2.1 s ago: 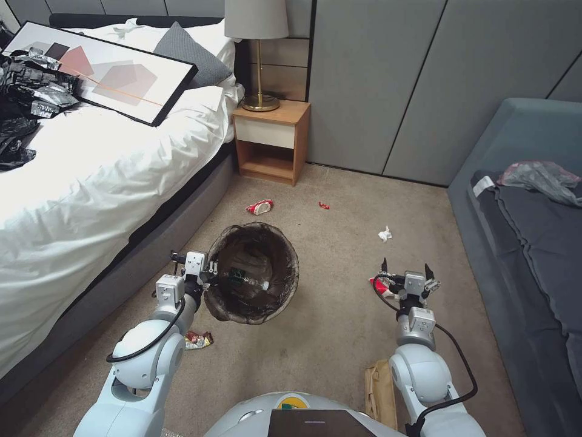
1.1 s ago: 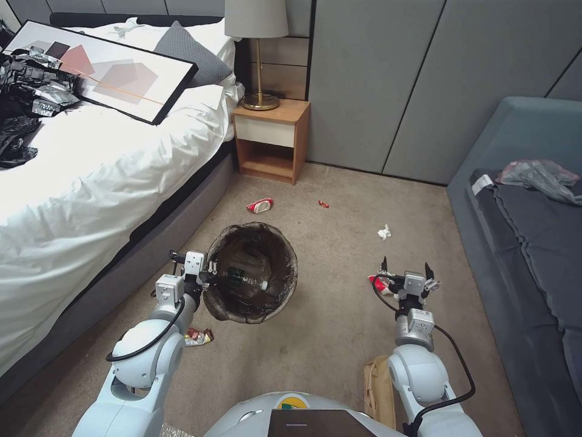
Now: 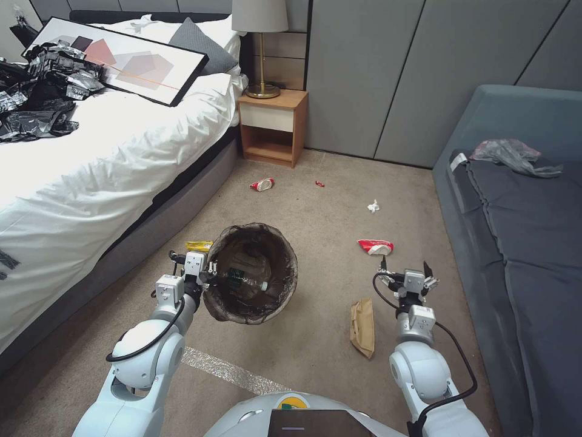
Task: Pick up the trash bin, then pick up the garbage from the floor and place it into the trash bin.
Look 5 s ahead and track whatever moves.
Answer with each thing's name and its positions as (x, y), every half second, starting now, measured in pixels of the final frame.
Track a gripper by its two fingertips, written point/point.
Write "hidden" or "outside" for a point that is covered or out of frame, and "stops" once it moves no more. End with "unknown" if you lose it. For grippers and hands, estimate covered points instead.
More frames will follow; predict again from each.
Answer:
brown paper bag: (363, 328) (363, 328) (363, 328) (363, 328) (361, 328) (362, 326) (373, 318) (371, 265) (318, 214) (263, 224) (248, 253)
robot's right gripper: (427, 262)/(387, 255) (384, 278)/(354, 276) (378, 302)/(349, 300) (377, 319)/(348, 315) (374, 325)/(346, 321) (367, 324)/(353, 322) (369, 319)/(369, 319) (369, 263)/(369, 263) (316, 200)/(316, 200) (246, 228)/(246, 228) (250, 252)/(250, 252)

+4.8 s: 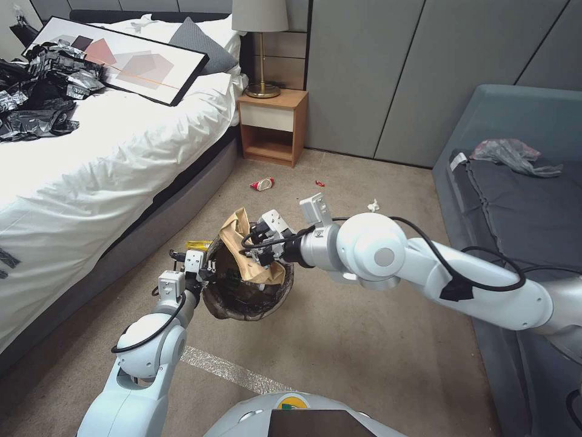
brown paper bag: (249, 249) (246, 259) (242, 268) (239, 277) (239, 276) (239, 277) (242, 280) stops
robot's right gripper: (245, 244)/(245, 244) (250, 252)/(250, 253) (257, 245)/(245, 250) (265, 240)/(238, 250) (266, 240)/(236, 250) (408, 149)/(368, 154) (481, 220)/(430, 216) (453, 268)/(407, 256) (443, 266)/(400, 255) (438, 263)/(396, 253) (439, 263)/(397, 252)

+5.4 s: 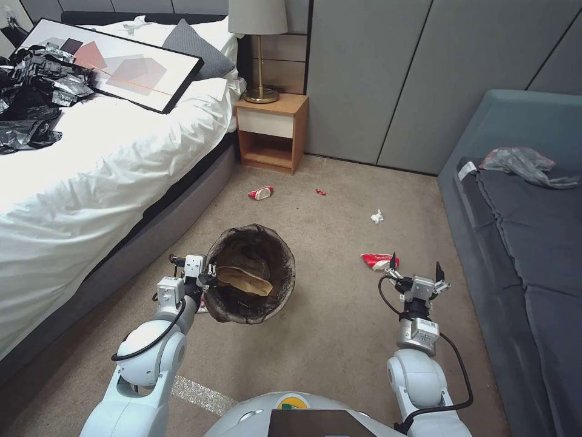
crushed red paper cup: (380, 261) (385, 272) (390, 290) (398, 310) (406, 331) (409, 339) (403, 335) (378, 319) (363, 311) (357, 308) (352, 306)
crumpled white tissue: (376, 217) (380, 224) (386, 237) (391, 250) (397, 264) (398, 269) (391, 265) (362, 254) (346, 248) (339, 246) (334, 245)
robot's right gripper: (439, 262)/(397, 253) (438, 263)/(396, 253) (438, 264)/(396, 254) (438, 264)/(396, 254) (437, 261)/(396, 251) (435, 263)/(394, 253) (436, 264)/(395, 254) (435, 264)/(394, 254) (434, 264)/(393, 254) (437, 264)/(395, 254) (417, 265)/(381, 258)

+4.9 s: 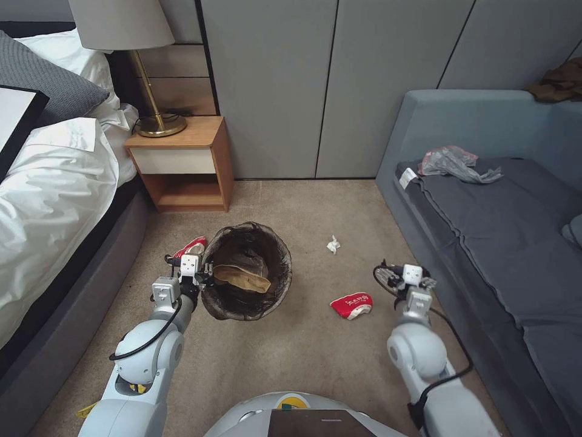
brown paper bag: (241, 278) (244, 278) (244, 282) (245, 286) (246, 287) (246, 285) stops
crushed red paper cup: (352, 306) (352, 306) (352, 306) (352, 306) (352, 306) (354, 307) (355, 310) (353, 310) (360, 313) (360, 251) (329, 217)
robot's right gripper: (429, 268)/(390, 259) (386, 255)/(358, 250) (357, 272)/(333, 262) (384, 308)/(358, 292) (401, 320)/(374, 302) (386, 324)/(360, 306) (375, 326)/(354, 310) (362, 321)/(353, 315) (361, 317)/(360, 316) (363, 252)/(363, 252) (337, 211)/(336, 211)

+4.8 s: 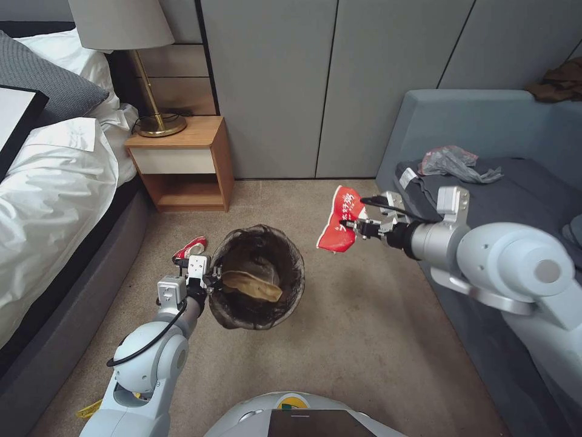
brown paper bag: (252, 286) (248, 285) (254, 281) (259, 279) (257, 277) (256, 275) (252, 273) (249, 275) stops
crushed red paper cup: (341, 219) (312, 213) (270, 240) (250, 266) (256, 275) (262, 284) (259, 284) (256, 286) stops
crumpled white tissue: (334, 245) (334, 245) (334, 245) hidden hidden hidden (334, 245) (334, 245) (334, 245) (338, 265) (343, 290)
robot's left gripper: (223, 255)/(224, 255) (221, 254)/(222, 254) (227, 249)/(228, 249) (230, 245)/(230, 245) (228, 244)/(229, 244) (227, 244)/(228, 244) (222, 243)/(223, 243) (217, 245)/(218, 245) stops
robot's right gripper: (345, 222)/(345, 222) (313, 216)/(313, 216) (267, 241)/(267, 242) (248, 264)/(248, 264) (257, 259)/(251, 262) (273, 244)/(248, 255) (329, 173)/(295, 180) (536, 159)/(474, 158) (509, 253)/(451, 241) (468, 234)/(417, 228) (458, 231)/(409, 227)

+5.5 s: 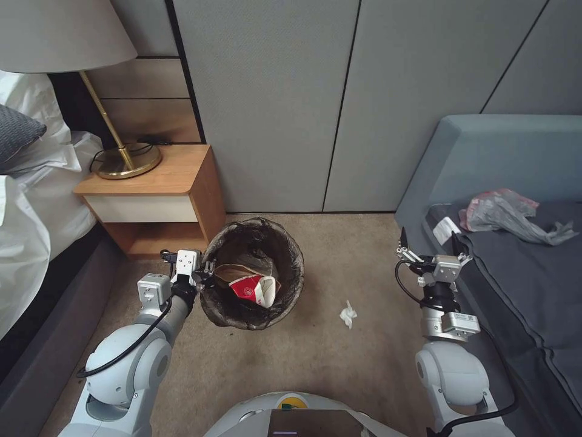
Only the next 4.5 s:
crumpled white tissue: (348, 315) (348, 316) (348, 317) (348, 317) (348, 318) (348, 318) (348, 318) (348, 320) (356, 317) (366, 249)
robot's right gripper: (454, 233)/(406, 228) (445, 242)/(402, 235) (428, 239)/(388, 236) (375, 271)/(346, 268) (375, 299)/(347, 296) (365, 312)/(338, 308) (354, 315)/(334, 312) (350, 317)/(343, 316) (353, 313)/(353, 313) (365, 240)/(365, 240)

